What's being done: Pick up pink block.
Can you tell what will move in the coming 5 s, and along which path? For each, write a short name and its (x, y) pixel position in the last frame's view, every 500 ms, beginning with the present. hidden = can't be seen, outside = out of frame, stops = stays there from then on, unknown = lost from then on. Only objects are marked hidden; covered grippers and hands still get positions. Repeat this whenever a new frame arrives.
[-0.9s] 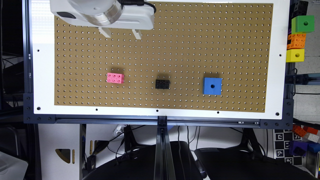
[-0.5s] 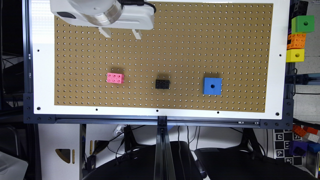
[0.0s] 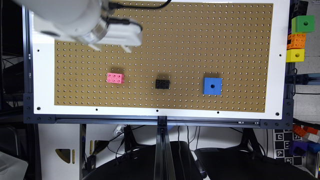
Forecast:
gripper: (112, 48) (102, 59) (93, 55) (93, 62) (101, 68) (108, 78) (112, 78) (114, 78) (116, 79) (116, 79) (113, 79)

